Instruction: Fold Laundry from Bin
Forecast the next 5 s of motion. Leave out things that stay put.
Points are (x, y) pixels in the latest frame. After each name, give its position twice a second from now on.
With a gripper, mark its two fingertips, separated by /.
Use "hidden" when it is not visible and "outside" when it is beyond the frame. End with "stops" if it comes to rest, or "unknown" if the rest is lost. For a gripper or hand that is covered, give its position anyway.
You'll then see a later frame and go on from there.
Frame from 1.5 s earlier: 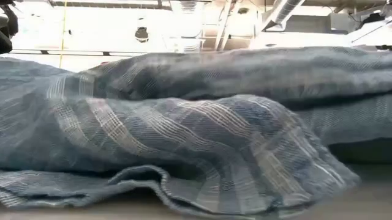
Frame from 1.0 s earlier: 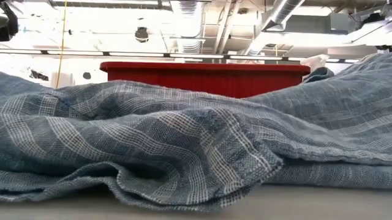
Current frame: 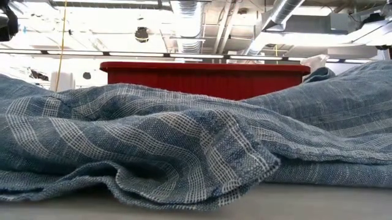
blue striped shirt: (193, 139) (183, 112) (173, 86) (168, 62) (173, 53) (155, 45) hidden (196, 98) (202, 110) (205, 116) (198, 84)
robot's left gripper: outside outside outside outside outside outside outside outside outside (87, 38)/(87, 38) outside
robot's right gripper: outside outside outside outside outside outside outside outside (322, 27)/(322, 27) (319, 55)/(319, 55) outside

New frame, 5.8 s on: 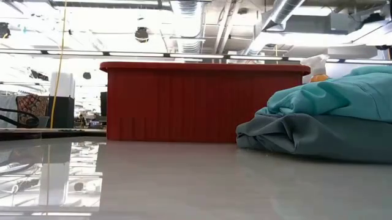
blue striped shirt: hidden (205, 52) (171, 24) hidden (199, 116) (214, 129) (225, 138) (227, 138) (229, 138) stops
robot's left gripper: outside outside outside outside outside (80, 43)/(80, 43) (68, 96)/(68, 96) (63, 96)/(66, 95) (78, 41)/(84, 37) outside outside
robot's right gripper: outside outside outside outside outside (308, 53)/(309, 53) (327, 85)/(327, 85) (352, 83)/(355, 84) (358, 67)/(364, 70) outside outside

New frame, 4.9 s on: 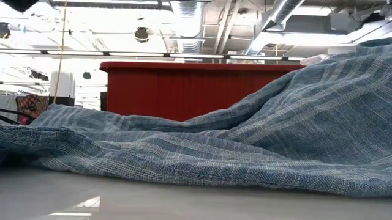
blue striped shirt: (232, 139) (232, 139) (232, 139) (231, 139) (231, 140) (230, 140) (229, 141) (226, 142) (207, 135) (197, 110) (196, 93)

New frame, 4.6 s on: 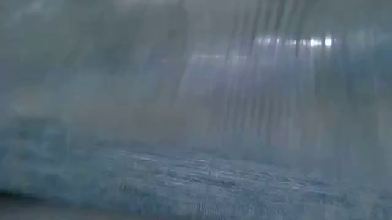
blue striped shirt: (196, 104) (196, 91) (198, 92) (201, 102) (204, 112) (205, 116) stops
robot's left gripper: outside outside (25, 28)/(25, 28) (39, 65)/(39, 65) (51, 86)/(51, 86) (61, 70)/(64, 69) (131, 2)/outside (174, 41)/(166, 40) (192, 34)/(189, 29) (183, 26)/(181, 16) (250, 5)/outside
robot's right gripper: outside outside (391, 8)/(391, 8) (347, 46)/(347, 47) (330, 55)/(331, 56) (318, 61)/(318, 65) outside/(344, 17) outside outside outside outside

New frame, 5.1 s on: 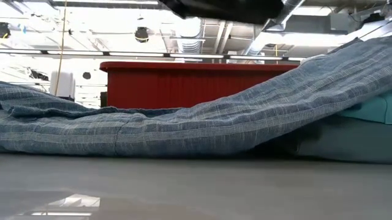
blue striped shirt: (205, 116) (205, 116) (205, 116) (204, 115) (200, 109) (202, 89) stops
robot's left gripper: (272, 18)/(284, 13) (284, 72)/(303, 89) (270, 89)/(293, 105) (270, 99)/(289, 116) (273, 85)/(273, 85) (244, 32)/(244, 32) (235, 37)/(235, 37) (235, 39)/(235, 39) (233, 39)/(233, 39) stops

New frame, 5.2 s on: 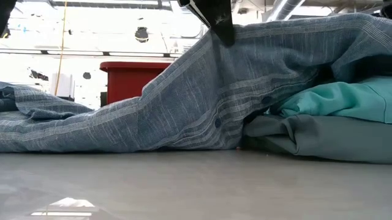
blue striped shirt: (203, 91) (205, 91) (203, 101) (203, 102) (203, 104) (203, 106) (204, 105) (204, 106) (205, 106) (207, 105) (210, 104)
robot's left gripper: (232, 42)/(232, 42) (235, 41)/(235, 41) (241, 65)/(241, 65) (246, 62)/(246, 62) (245, 63)/(245, 63) (246, 65)/(246, 65) (247, 70)/(247, 70) (247, 73)/(247, 73) (246, 75)/(246, 75) (241, 76)/(241, 76) (242, 75)/(242, 75)
robot's right gripper: (391, 58)/outside outside (390, 3)/(390, 5) (381, 12)/outside outside outside (384, 76)/outside (343, 62)/(367, 77) (352, 59)/(376, 68) (353, 73)/(377, 86) (339, 64)/(340, 65)

